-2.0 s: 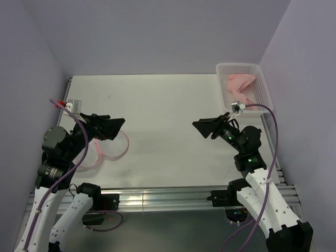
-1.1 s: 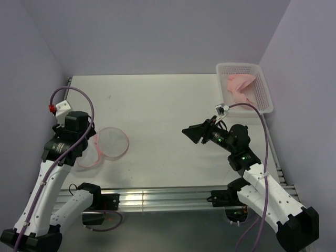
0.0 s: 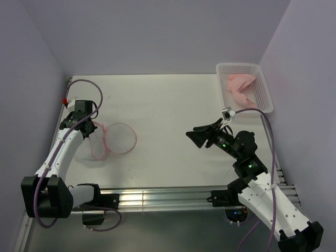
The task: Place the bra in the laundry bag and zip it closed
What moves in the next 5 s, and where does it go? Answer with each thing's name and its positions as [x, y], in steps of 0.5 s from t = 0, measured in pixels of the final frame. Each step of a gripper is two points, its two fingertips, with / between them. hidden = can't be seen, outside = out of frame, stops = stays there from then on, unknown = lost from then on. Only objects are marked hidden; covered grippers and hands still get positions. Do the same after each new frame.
pink bra: [241, 89] [241, 89] [241, 89] [241, 89] [241, 89] [241, 89] [241, 89] [238, 92] [216, 102] [193, 134] [190, 133]
pink-trimmed mesh laundry bag: [103, 142] [117, 122] [123, 116] stops
robot's left gripper: [86, 131]/[86, 131] [103, 109]/[103, 109] [104, 108]/[111, 104] [97, 101]/[113, 92] [123, 127]/[136, 129] [128, 132]/[140, 138] [129, 133]/[141, 138] [127, 132]/[141, 136] [125, 130]/[139, 134] stops
robot's right gripper: [186, 132]/[193, 128] [184, 131]/[191, 129] [183, 131]/[191, 128] [191, 124]/[196, 124] [218, 88]/[224, 90] [241, 92]/[253, 98] [241, 95]/[244, 97] [244, 85]/[244, 85] [228, 76]/[228, 76] [197, 114]/[197, 114] [195, 120]/[195, 120]

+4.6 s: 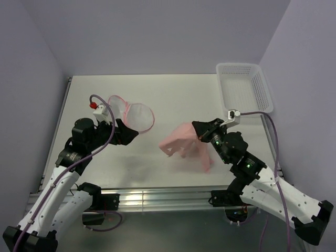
pink bra: [188, 142] [191, 130] [195, 119] [195, 119] [195, 119] [195, 119] [195, 119] [191, 126] [182, 142] [181, 149] [186, 136]
robot's left gripper: [124, 130]/[137, 132] [124, 130]/[137, 132] [124, 130]/[137, 132] [124, 130]/[137, 132] [124, 130]/[137, 132] [123, 130]/[137, 131] [123, 130]/[137, 131] [123, 130]/[137, 131] [122, 129]/[136, 130] [121, 128]/[135, 129] [131, 129]/[142, 129]
robot's right gripper: [193, 121]/[193, 121] [190, 104]/[198, 109] [193, 121]/[199, 123] [192, 126]/[200, 128] [188, 131]/[196, 132] [179, 127]/[188, 125] [180, 129]/[184, 128] [183, 128]/[183, 128] [184, 127]/[184, 127] [195, 126]/[195, 126] [190, 107]/[190, 107]

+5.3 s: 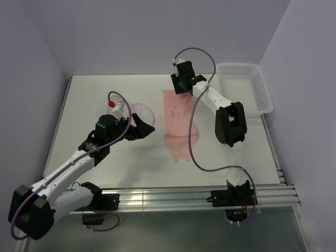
robot's left gripper: [142, 130]/[154, 128] [154, 116]/[165, 114] [159, 116]/[168, 115] [166, 104]/[175, 104] [158, 108]/[168, 107] [162, 103]/[172, 102] [166, 105]/[174, 104] [169, 99]/[177, 98] [173, 98]/[176, 99] [173, 98]/[173, 98] [174, 91]/[174, 91]
robot's right gripper: [177, 90]/[184, 88] [191, 111]/[192, 111] [186, 143]/[195, 146] [184, 147]/[193, 148] [181, 150]/[189, 149] [187, 152]/[187, 152] [193, 158]/[193, 158] [186, 154]/[192, 154] [180, 151]/[190, 150] [187, 150]/[187, 150] [175, 147]/[189, 145]

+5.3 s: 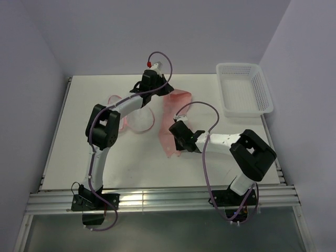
pink bra: [175, 123] [176, 125] [177, 127] [177, 127] [178, 130] [181, 135] [182, 138] [183, 140] [183, 140] [183, 140] [180, 145]
robot's left gripper: [172, 89]/[172, 89] [171, 88]/[171, 88] [176, 93]/[176, 93] [181, 94]/[181, 94] [184, 123]/[184, 123] [187, 139]/[187, 139] [188, 139]/[189, 139] [180, 133]/[188, 132] [153, 141]/[166, 139] [159, 140]/[171, 138] [164, 140]/[170, 138]
robot's right gripper: [178, 146]/[181, 145] [189, 153]/[189, 153] [193, 149]/[193, 149] [187, 142]/[187, 142] [190, 141]/[191, 141] [188, 139]/[193, 140] [198, 134]/[206, 136] [191, 127]/[203, 129] [187, 122]/[198, 125] [184, 124]/[194, 127] [178, 136]/[188, 138]

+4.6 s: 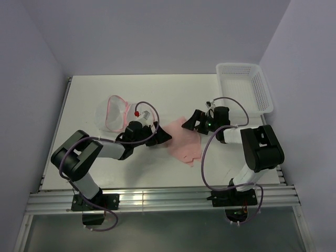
pink bra: [183, 140] [180, 146] stops
pink-trimmed mesh laundry bag: [123, 116] [123, 116] [123, 116] [123, 116] [123, 116] [124, 118] [127, 123] [129, 123] [131, 122] [135, 126] [139, 131]
robot's left gripper: [160, 139]/[171, 137] [165, 139]/[170, 138] [157, 134]/[170, 132] [126, 120]/[142, 116] [102, 103]/[112, 98] [110, 109]/[110, 109] [115, 113]/[115, 113] [114, 117]/[114, 117] [111, 138]/[123, 130] [111, 115]/[124, 111] [126, 119]/[132, 117]
robot's right gripper: [182, 126]/[192, 129] [178, 134]/[188, 136] [184, 127]/[195, 130] [191, 118]/[203, 122] [180, 125]/[189, 125] [145, 125]/[157, 124] [127, 119]/[139, 118] [132, 118]/[132, 118] [127, 110]/[127, 110] [136, 113]/[136, 113] [136, 119]/[136, 119]

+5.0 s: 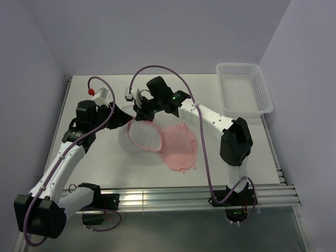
pink bra: [178, 148] [178, 148] [178, 148] [178, 148] [178, 148] [178, 148] [175, 148] [172, 149] [180, 115] [163, 101] [150, 99]
pink-trimmed mesh laundry bag: [139, 131] [139, 132] [140, 133] [141, 134] [142, 133] [142, 133] [142, 133] [141, 134] [142, 135] [147, 138] [148, 139]
robot's left gripper: [126, 119]/[131, 117] [128, 122]/[133, 121] [133, 122]/[133, 122] [131, 129]/[131, 129] [129, 124]/[129, 124] [130, 125]/[130, 125] [130, 125]/[130, 125] [130, 126]/[130, 126] [131, 130]/[131, 130] [135, 134]/[135, 134] [136, 132]/[136, 132]
robot's right gripper: [136, 119]/[136, 119] [136, 121]/[136, 121] [134, 121]/[135, 117] [156, 108]/[166, 98] [184, 128]/[197, 129] [180, 134]/[190, 136] [177, 137]/[185, 139] [176, 141]/[176, 141] [185, 116]/[185, 116] [172, 94]/[172, 94] [154, 96]/[154, 96]

